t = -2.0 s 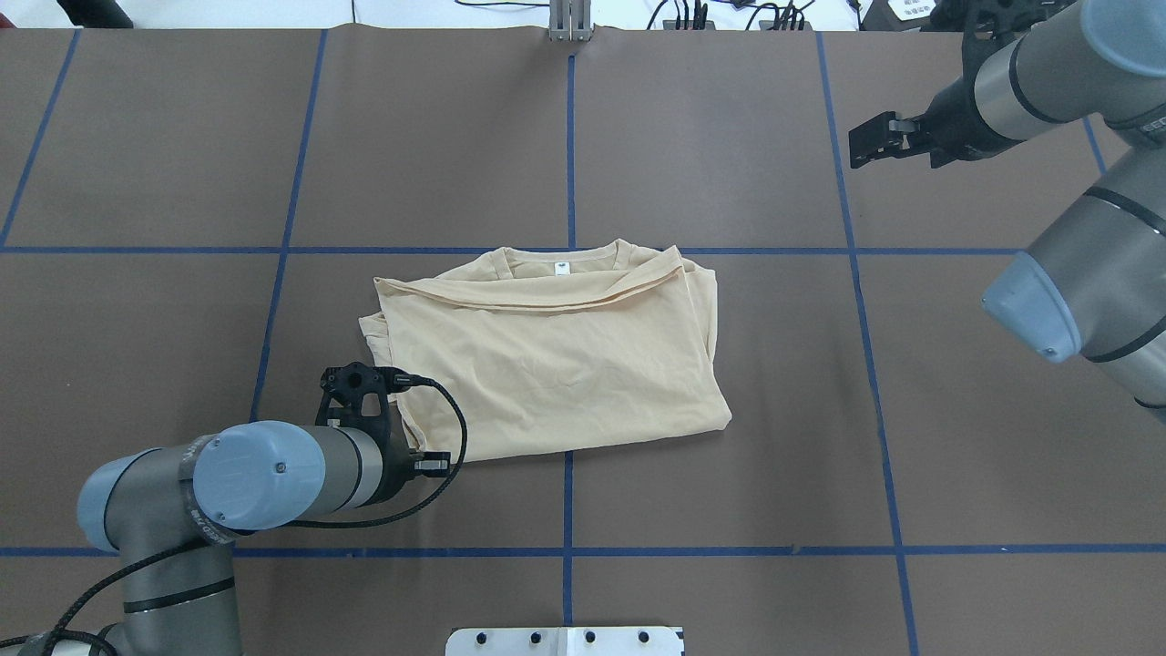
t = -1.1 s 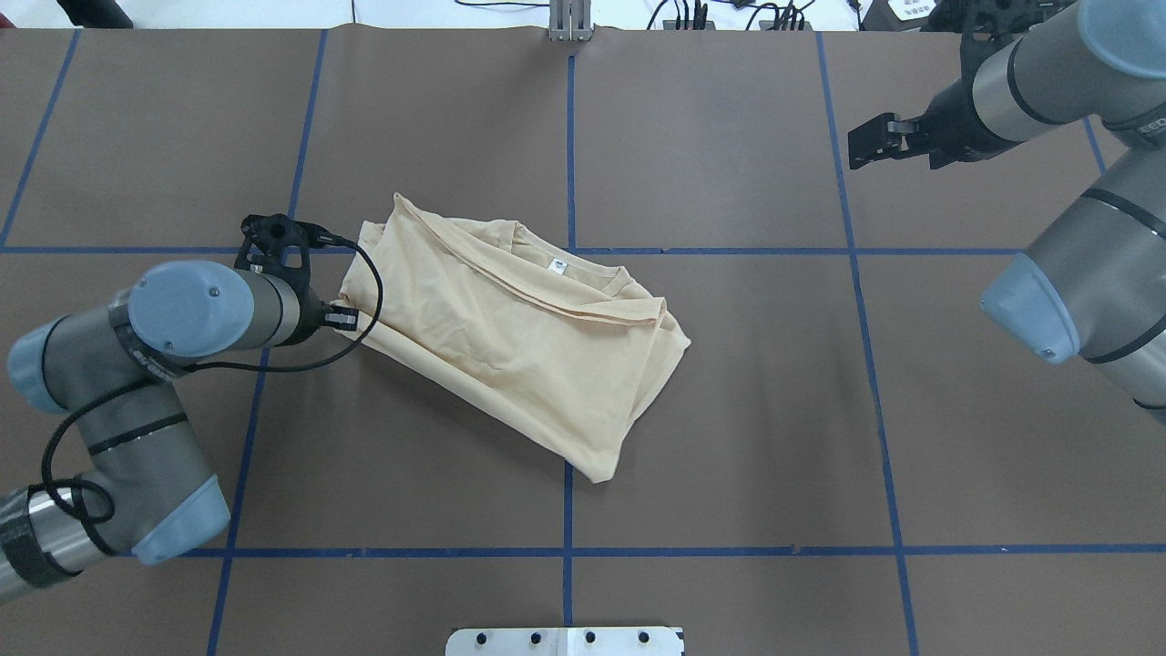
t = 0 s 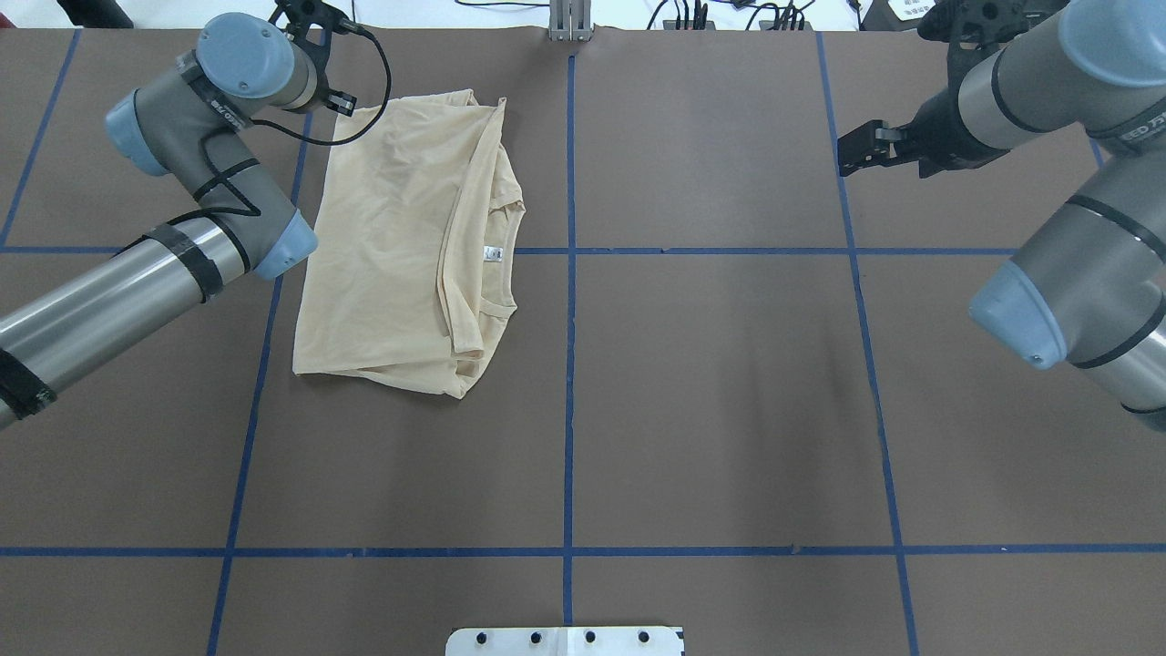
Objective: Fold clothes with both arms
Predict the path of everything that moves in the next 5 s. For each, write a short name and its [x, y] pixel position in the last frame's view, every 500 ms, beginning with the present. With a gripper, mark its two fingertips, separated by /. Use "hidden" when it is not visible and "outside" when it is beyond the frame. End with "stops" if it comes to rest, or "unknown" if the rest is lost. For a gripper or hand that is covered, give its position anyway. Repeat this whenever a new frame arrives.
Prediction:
cream T-shirt: [408, 244] [408, 244] [408, 244] [408, 244] [408, 244] [408, 244] [408, 244] [408, 244] [411, 246] [440, 259] [496, 300]
robot's left gripper: [320, 97]/[324, 98] [257, 78]/[302, 104] [234, 80]/[292, 114] [223, 87]/[281, 121] [216, 92]/[275, 125] stops
robot's right gripper: [840, 170]/[913, 171] [691, 190]/[762, 205] [531, 228]/[595, 254] [494, 276]/[533, 291] [494, 297]/[525, 308] [495, 304]/[524, 314] [496, 307]/[523, 315] [506, 308]/[512, 310] [505, 302]/[505, 302] [557, 313]/[558, 313] [647, 355]/[648, 355]

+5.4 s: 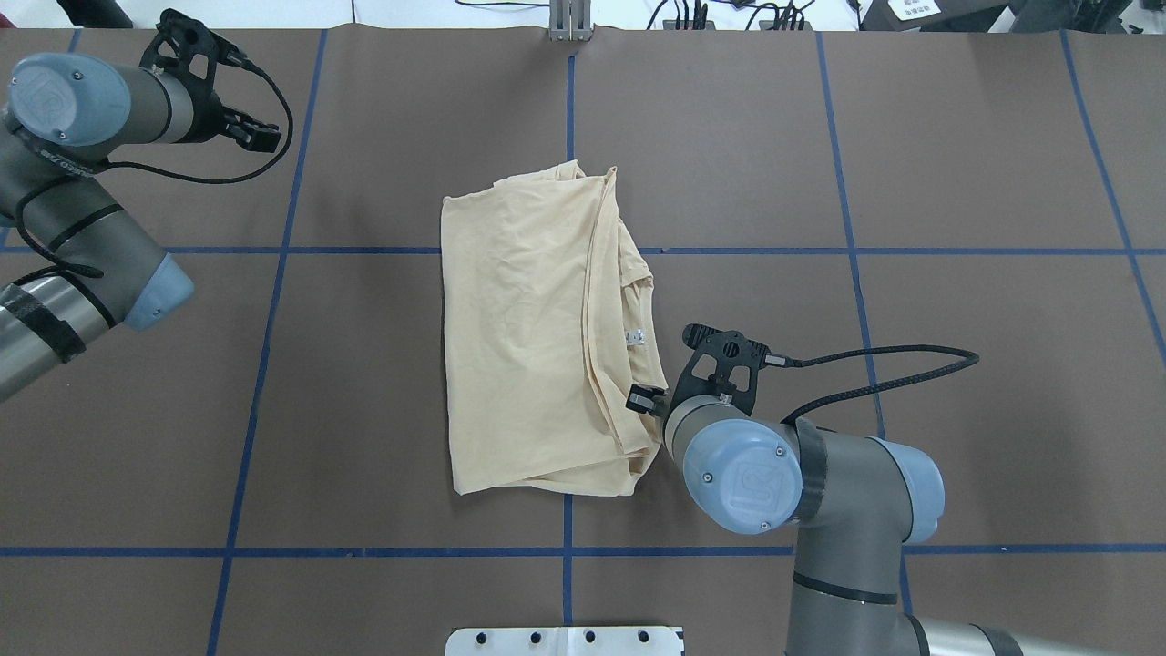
robot's left gripper: [214, 97]/[273, 132] [215, 99]/[274, 133] [218, 106]/[276, 138] [214, 112]/[272, 144] [211, 114]/[270, 146] [212, 114]/[271, 145] [214, 113]/[273, 144] [229, 121]/[287, 150] [283, 207]/[341, 219] [366, 367]/[425, 364] [414, 440]/[463, 431]
robot's right gripper: [669, 398]/[669, 399] [661, 408]/[672, 412] [605, 360]/[661, 365] [576, 371]/[625, 370] [606, 377]/[613, 376] [618, 372]/[619, 372] [686, 384]/[688, 384] [671, 369]/[702, 369] [648, 360]/[718, 362] [678, 368]/[749, 370] [679, 368]/[751, 370]

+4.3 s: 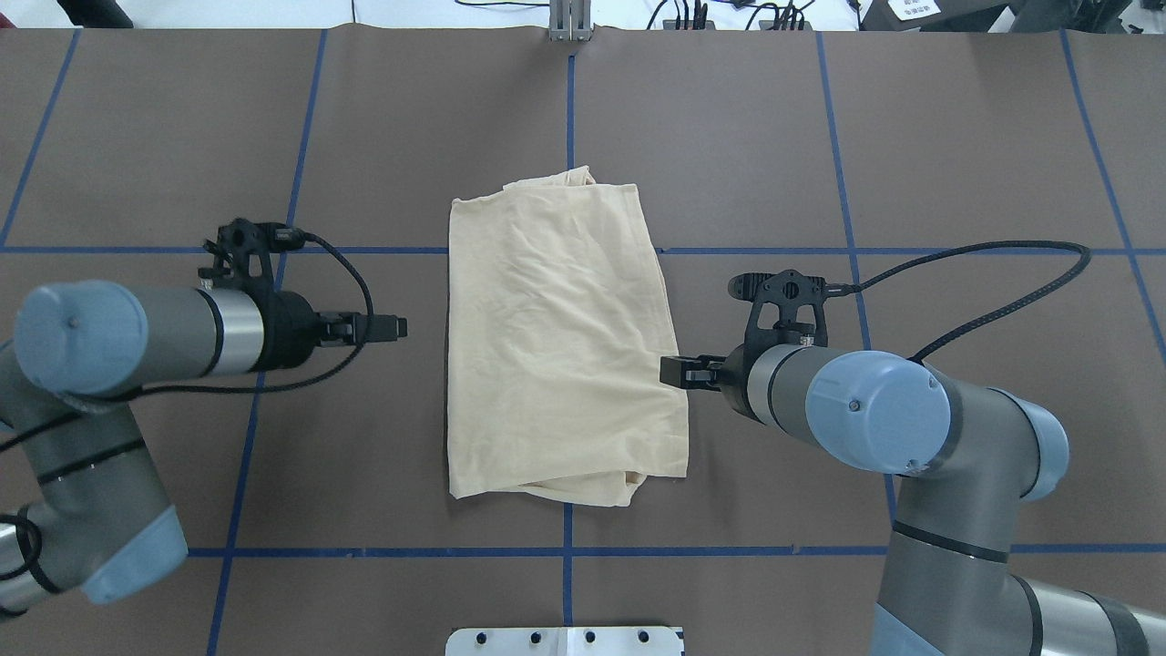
robot's left gripper: [346, 325]/[404, 326] [399, 424]/[452, 415] [432, 469]/[480, 460] [439, 483]/[482, 476] [443, 486]/[484, 480] [467, 483]/[476, 482] [472, 479]/[474, 479] stops
robot's right gripper: [674, 367]/[746, 369] [679, 368]/[751, 370] [679, 368]/[751, 371] [679, 369]/[750, 371] [679, 369]/[750, 371] [678, 369]/[750, 371] [673, 373]/[744, 382] [634, 424]/[696, 452] [605, 451]/[655, 484] [602, 459]/[648, 494] [597, 464]/[635, 495]

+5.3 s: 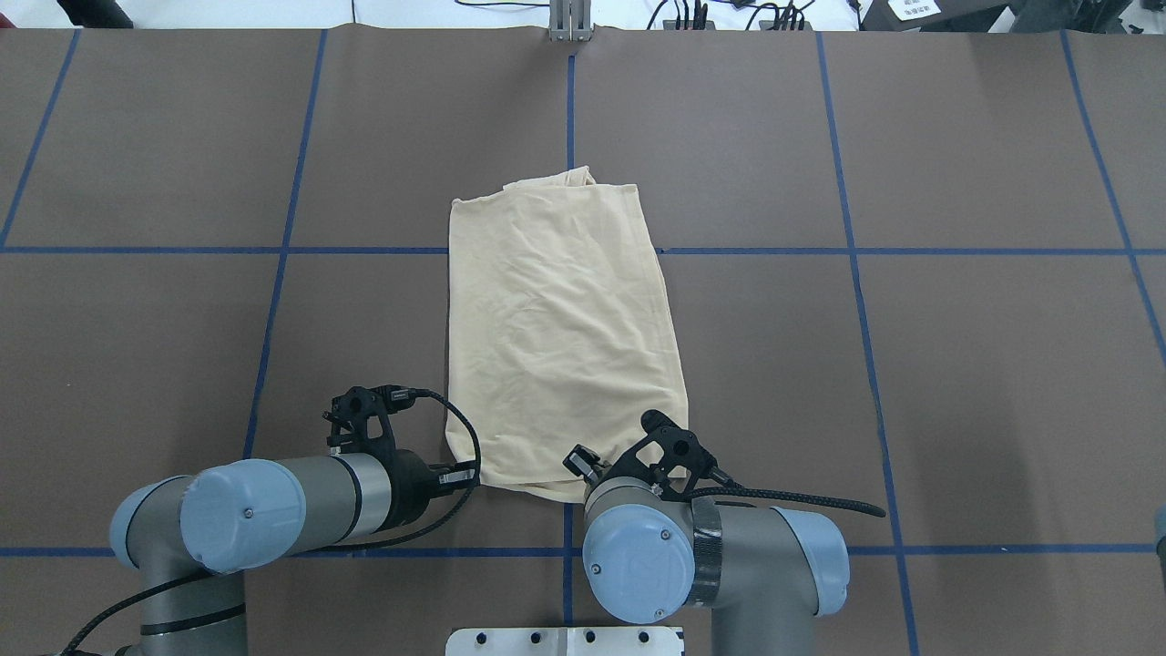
robot's left gripper: [473, 473]/[475, 472] [475, 472]/[476, 472] [478, 479]/[480, 479] [469, 502]/[471, 502] [476, 476]/[478, 475] [464, 327]/[466, 326] [457, 261]/[459, 261] [439, 245]/[454, 245] [386, 210]/[449, 222] [337, 214]/[404, 229] [153, 188]/[225, 224]
robot's right gripper: [597, 466]/[626, 491] [611, 465]/[614, 468] [615, 448]/[618, 451] [627, 519]/[631, 522] [639, 447]/[642, 449] [614, 320]/[617, 322] [595, 271]/[598, 274] [600, 233]/[608, 237] [587, 190]/[647, 216] [651, 177]/[722, 198] [884, 179]/[968, 181]

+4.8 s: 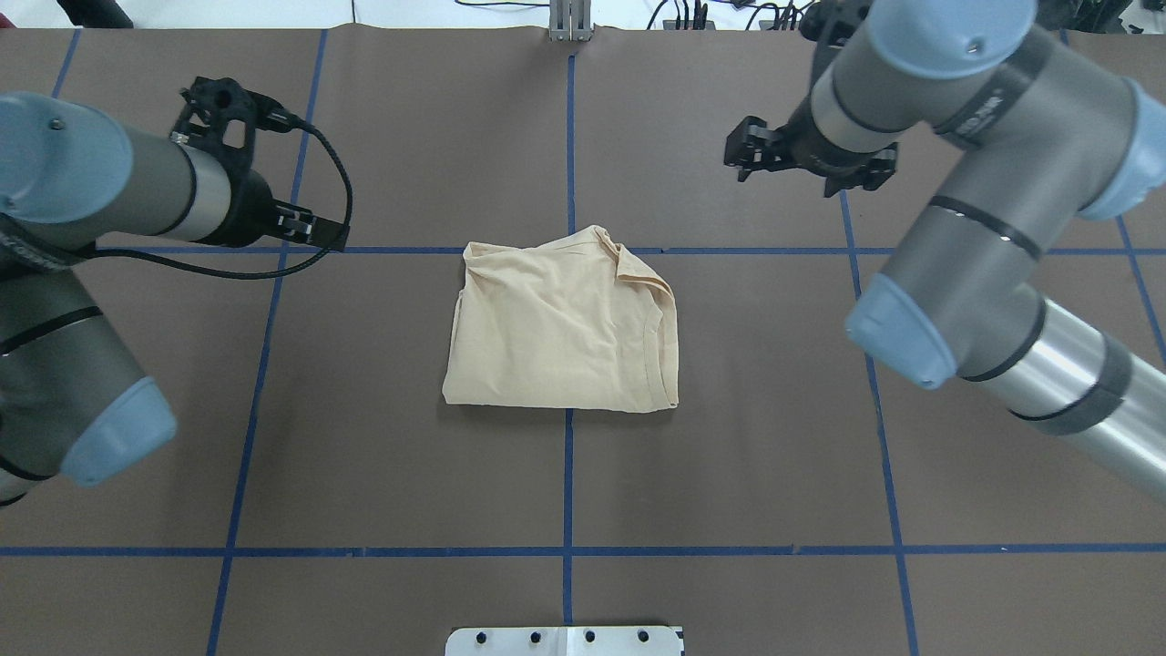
robot's left gripper: [267, 211]/[337, 235] [0, 150]/[75, 200] outside outside outside outside outside stops
robot's right gripper: [750, 177]/[828, 190] [1043, 187]/[1130, 179] outside outside outside outside stops

